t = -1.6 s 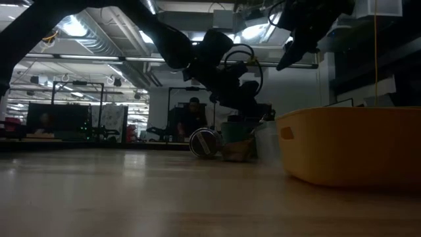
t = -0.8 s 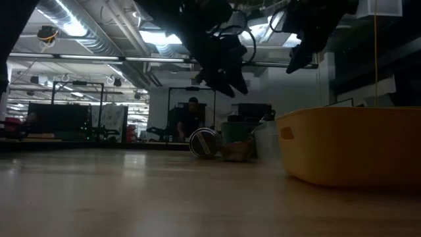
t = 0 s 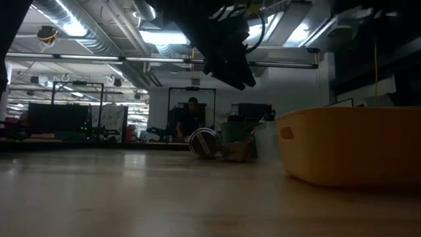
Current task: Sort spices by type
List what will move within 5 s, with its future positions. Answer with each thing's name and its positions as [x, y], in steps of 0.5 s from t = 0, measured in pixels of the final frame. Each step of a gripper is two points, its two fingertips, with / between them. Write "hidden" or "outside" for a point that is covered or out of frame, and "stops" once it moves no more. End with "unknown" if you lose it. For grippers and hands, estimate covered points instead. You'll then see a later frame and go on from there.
robot's right gripper: [420, 25]/[398, 53] outside outside outside outside outside outside outside outside outside outside

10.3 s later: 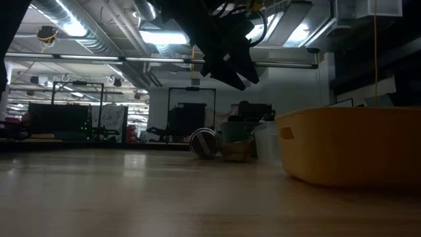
spice jar with yellow lid: hidden hidden hidden hidden hidden [408, 81] [387, 93] [381, 117] [381, 127] stops
robot's right gripper: outside outside outside outside outside outside/[403, 47] [400, 81]/[371, 87] [398, 103]/[369, 106] [388, 105]/[361, 108] [374, 83]/[349, 88] outside/[389, 53]

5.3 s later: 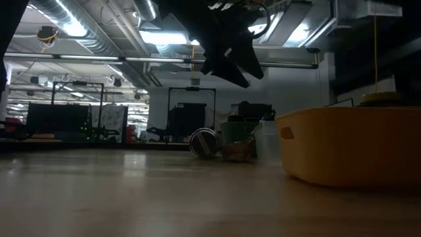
dark spice bottle with yellow cap: hidden hidden hidden hidden hidden hidden hidden hidden [389, 7] [365, 3] [360, 3]
robot's left gripper: [249, 85]/[261, 78] [257, 75]/[272, 61] [261, 65]/[278, 44] [262, 59]/[278, 35] [263, 57]/[277, 35] [263, 57]/[276, 35] [268, 45]/[275, 23] outside outside outside outside
robot's right gripper: outside outside outside outside outside outside outside outside outside/[359, 22] outside/[332, 12] outside/[327, 7]

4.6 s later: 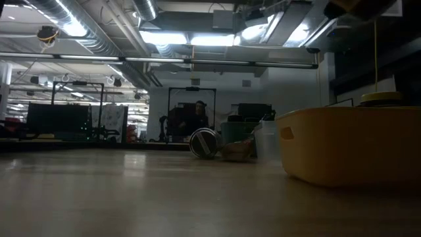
dark spice bottle with yellow cap: [360, 3] [360, 3] [361, 4] [360, 3] [360, 7] [329, 44] [332, 84] [335, 89] [334, 92] [330, 97] [329, 97]
robot's left gripper: outside outside outside outside outside [313, 47]/[327, 34] [322, 85]/[337, 74] [323, 91]/[339, 80] [322, 93]/[337, 82] [318, 99]/[334, 89] [317, 99]/[334, 89]
robot's right gripper: outside/[329, 8] outside/[328, 8] outside/[354, 24] outside outside outside/[407, 2] outside [361, 55]/[358, 54] [357, 93]/[355, 92] [351, 93]/[351, 93] [350, 93]/[350, 93]

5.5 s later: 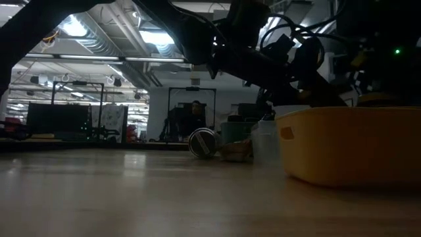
dark spice bottle with yellow cap: [326, 99] [325, 99] [325, 99] [325, 100] [326, 101] [331, 110] [342, 132] stops
robot's left gripper: [317, 99]/[333, 89] [316, 99]/[332, 90] [316, 99]/[332, 90] [314, 98]/[330, 90] [315, 95]/[331, 88] [316, 92]/[334, 85] [315, 92]/[334, 85] [292, 78]/[308, 69] [249, 96]/[258, 91] [231, 128]/[231, 133] [231, 138]/[231, 149]
robot's right gripper: [360, 126]/[360, 126] [359, 126]/[358, 126] [358, 126]/[358, 126] [359, 127]/[359, 127] [359, 127]/[359, 127] [360, 127]/[360, 127] [360, 127]/[360, 127] [373, 120]/[373, 119] [377, 107]/[377, 107] stops

